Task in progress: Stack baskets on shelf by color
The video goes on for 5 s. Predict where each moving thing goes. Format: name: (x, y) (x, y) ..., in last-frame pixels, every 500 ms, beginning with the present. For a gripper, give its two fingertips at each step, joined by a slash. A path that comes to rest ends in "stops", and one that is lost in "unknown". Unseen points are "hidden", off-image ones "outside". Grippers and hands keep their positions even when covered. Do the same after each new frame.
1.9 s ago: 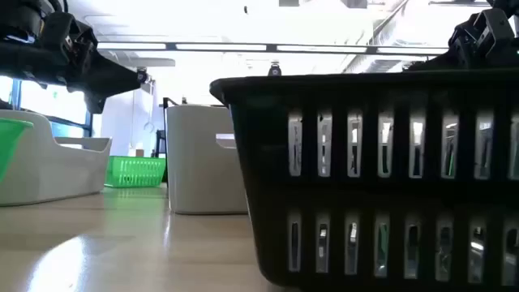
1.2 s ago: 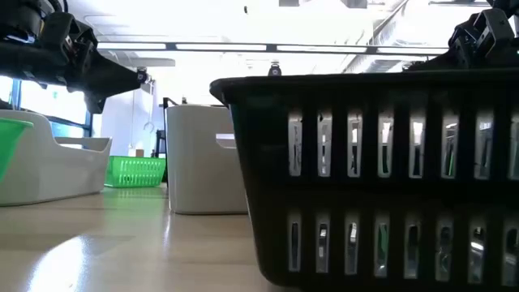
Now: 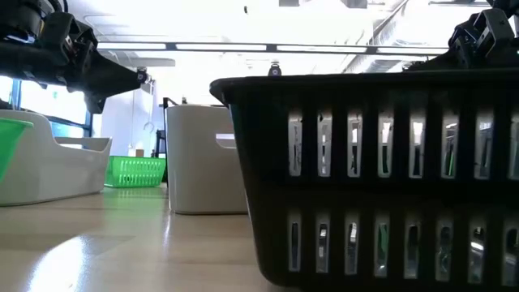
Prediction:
robot's right gripper: (403, 79)/(400, 88) (403, 79)/(400, 88) (403, 77)/(400, 86) (402, 60)/(399, 73) (406, 27)/(405, 39) (423, 52)/(427, 59) (433, 90)/(435, 93) (436, 111)/(437, 112) (437, 107)/(435, 110) (436, 122)/(431, 125) (437, 143)/(430, 144)

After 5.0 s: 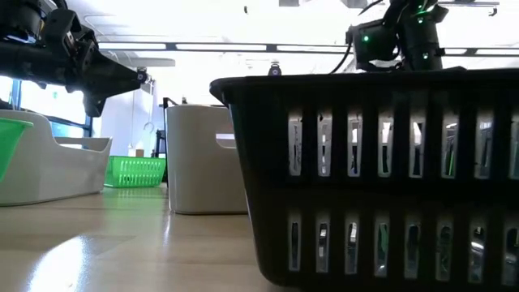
white plastic bin: hidden hidden hidden hidden hidden hidden (410, 80) (364, 66) (334, 71) (332, 82) (330, 90)
robot's right gripper: (437, 143)/(430, 144) (436, 158)/(429, 154) (442, 166)/(438, 164) (456, 159)/(456, 159) (464, 134)/(464, 134) (455, 106)/(455, 106) (404, 63)/(404, 63) (357, 51)/(357, 51) (331, 58)/(331, 58) (329, 68)/(329, 68) (335, 78)/(335, 78)

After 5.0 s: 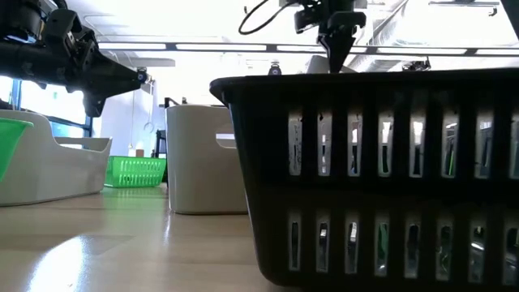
white plastic bin: (330, 91) (328, 92) (328, 97) (329, 102) (329, 103) (329, 103) hidden hidden hidden hidden hidden
robot's left gripper: (143, 87)/(141, 80) (143, 87)/(141, 80) (143, 87)/(141, 80) (143, 87)/(141, 80) (143, 87)/(141, 80) (143, 87)/(141, 80) (143, 87)/(141, 80) (143, 87)/(141, 80) (143, 87)/(141, 80) (143, 87)/(141, 80) (141, 74)/(138, 65)
robot's right gripper: (335, 78)/(335, 78) (336, 79)/(336, 79) (337, 79)/(336, 79) (336, 79)/(337, 80) (336, 79)/(337, 80) (333, 80)/(336, 81) (328, 79)/(331, 81) (325, 80)/(329, 81) (324, 80)/(330, 81) (317, 63)/(326, 66) (311, 37)/(321, 42)

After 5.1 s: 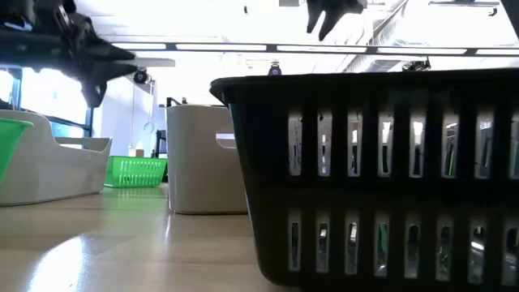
green slotted basket: (134, 171) (134, 171) (134, 171) (134, 171) (134, 171) (134, 171) (134, 171) (134, 171) (131, 172) (129, 172) (129, 152)
robot's left gripper: (139, 67)/(137, 58) (130, 60)/(130, 53) (134, 69)/(134, 65) (131, 95)/(132, 93) (115, 107)/(124, 105) (100, 124)/(112, 123) (94, 139)/(106, 139) (94, 152)/(106, 152) (88, 162)/(100, 163) (95, 167)/(96, 167) (102, 144)/(102, 144)
robot's right gripper: (310, 33)/(320, 39) (307, 19)/(317, 25) (312, 13)/(322, 20) outside/(333, 4) outside/(331, 2) outside/(328, 0) stops

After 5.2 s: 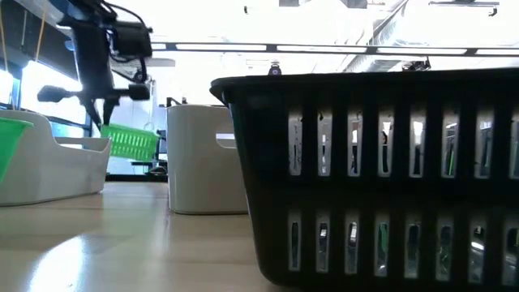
green slotted basket: (129, 143) (138, 99) (147, 55) (168, 48) (196, 67) (207, 86) (208, 100) stops
robot's left gripper: (104, 130)/(105, 130) (104, 97)/(104, 97) (120, 46)/(121, 46) (159, 29)/(159, 29) (188, 68)/(188, 68) (191, 88)/(191, 88) (193, 100)/(193, 100) (187, 101)/(191, 100) (182, 96)/(188, 95) (177, 63)/(182, 61) (174, 3)/outside

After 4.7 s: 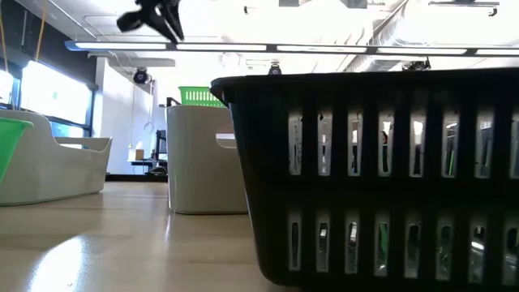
black slotted basket: hidden hidden hidden hidden hidden hidden hidden hidden (498, 44) (434, 39) (354, 33)
robot's left gripper: (177, 39)/(181, 36) outside outside outside outside outside outside outside outside (156, 10)/(157, 5) (150, 19)/(152, 16)

